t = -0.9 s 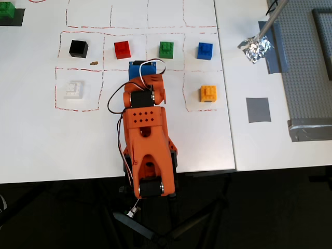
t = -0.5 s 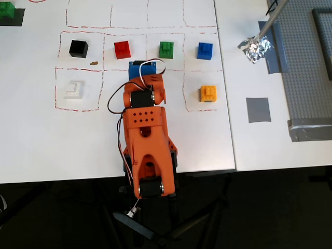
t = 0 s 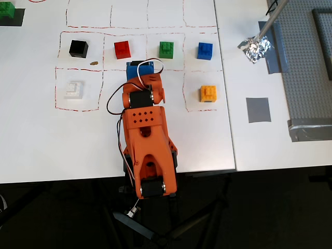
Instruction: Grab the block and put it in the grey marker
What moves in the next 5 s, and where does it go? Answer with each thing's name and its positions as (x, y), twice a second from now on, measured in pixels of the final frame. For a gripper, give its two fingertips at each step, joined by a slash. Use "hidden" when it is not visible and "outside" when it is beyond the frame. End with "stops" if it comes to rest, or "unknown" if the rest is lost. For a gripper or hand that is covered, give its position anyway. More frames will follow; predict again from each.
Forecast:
gripper: (136, 67)/(136, 67) (136, 67)/(136, 67) (142, 72)/(142, 72) (150, 62)/(156, 62) (156, 67)/(182, 66) (156, 61)/(185, 60) (157, 60)/(186, 59) (158, 57)/(182, 56) (159, 61)/(173, 59) (158, 60)/(172, 58) (155, 54)/(170, 50)

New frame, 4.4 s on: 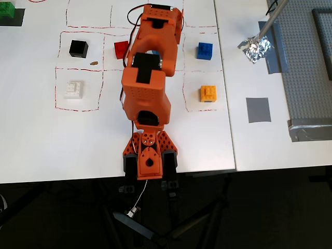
gripper: (159, 62)/(172, 60) (156, 53)/(170, 50) (187, 74)/(202, 71) (234, 89)/(249, 88) (259, 110)/(274, 109) (253, 115)/(266, 115) (255, 116)/(285, 115) (241, 109)/(268, 106) (175, 87)/(175, 87) (144, 55)/(144, 55) (139, 68)/(139, 68)

